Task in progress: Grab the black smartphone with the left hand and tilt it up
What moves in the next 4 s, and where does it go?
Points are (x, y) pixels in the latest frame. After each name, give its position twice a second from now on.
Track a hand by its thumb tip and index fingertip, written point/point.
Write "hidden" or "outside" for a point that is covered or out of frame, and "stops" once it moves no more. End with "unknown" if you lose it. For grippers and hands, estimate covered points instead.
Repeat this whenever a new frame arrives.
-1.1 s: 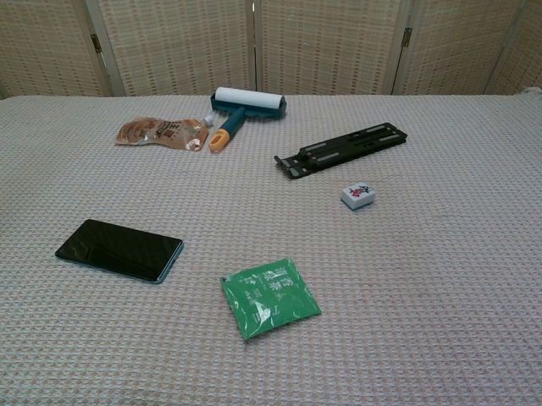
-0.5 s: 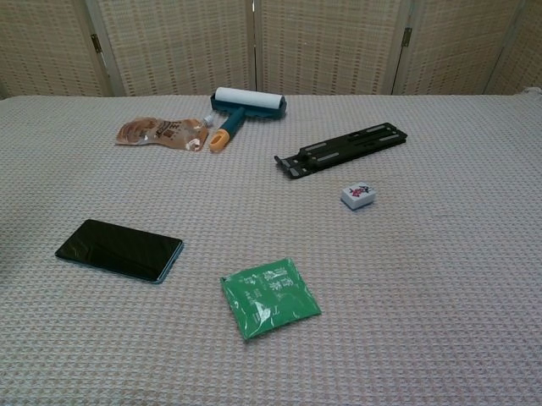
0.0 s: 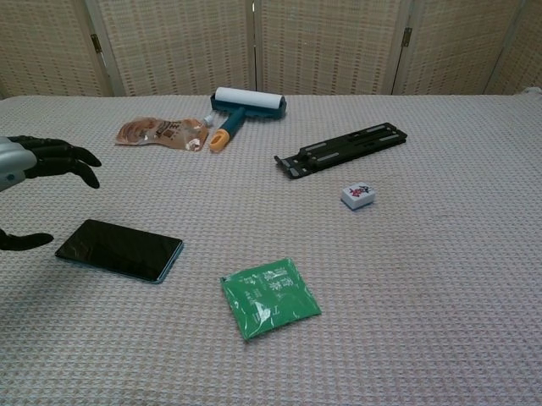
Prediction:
black smartphone with blue back: (120, 250) (120, 250) (120, 250) (120, 250) (121, 251) (125, 244) (132, 225) (142, 202) (152, 206)
left robot hand: (53, 238)/(97, 187) (80, 264)/(125, 212) (86, 267)/(131, 217) (91, 270)/(131, 224) (96, 272)/(134, 230) (103, 258)/(131, 227) (109, 228)/(119, 216) (118, 184)/(133, 168) (47, 161)/(73, 102)

